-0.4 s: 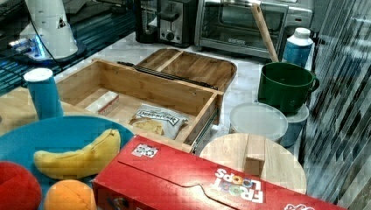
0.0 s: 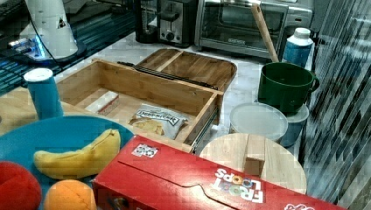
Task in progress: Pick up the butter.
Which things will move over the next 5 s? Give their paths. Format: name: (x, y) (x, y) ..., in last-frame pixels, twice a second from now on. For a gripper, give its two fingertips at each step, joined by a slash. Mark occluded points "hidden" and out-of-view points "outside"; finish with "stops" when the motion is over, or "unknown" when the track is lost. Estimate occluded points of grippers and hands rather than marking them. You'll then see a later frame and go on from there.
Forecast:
black robot gripper: outside outside (143, 25)/(171, 31) (134, 26)/(166, 33) (120, 28)/(158, 36) (109, 41)/(151, 48) (95, 56)/(140, 63) (83, 70)/(125, 79) (81, 82)/(119, 92) (80, 94)/(114, 104) (81, 104)/(111, 113)

